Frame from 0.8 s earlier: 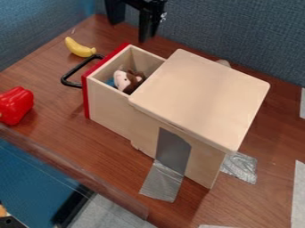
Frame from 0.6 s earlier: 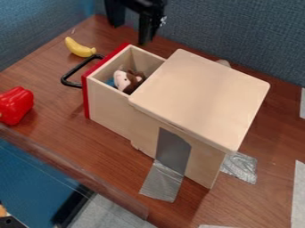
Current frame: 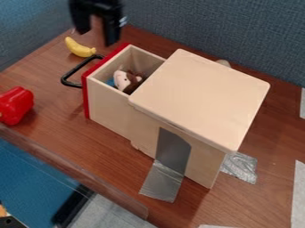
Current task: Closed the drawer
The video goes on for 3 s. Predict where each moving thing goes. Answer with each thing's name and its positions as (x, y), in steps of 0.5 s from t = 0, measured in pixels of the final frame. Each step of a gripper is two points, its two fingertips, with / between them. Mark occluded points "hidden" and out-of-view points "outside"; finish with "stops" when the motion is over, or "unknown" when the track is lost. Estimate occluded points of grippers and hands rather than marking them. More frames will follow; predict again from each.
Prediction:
wooden drawer with red front and black handle: (132, 94) (132, 94) (132, 94) (132, 94) (159, 106) (178, 115) (183, 117)
black robot gripper: (83, 32)/(110, 44) (73, 50)/(98, 61) (68, 66)/(88, 75) (70, 81)/(81, 86) (94, 94)/(103, 97) (111, 100)/(119, 104) (113, 93)/(128, 101)

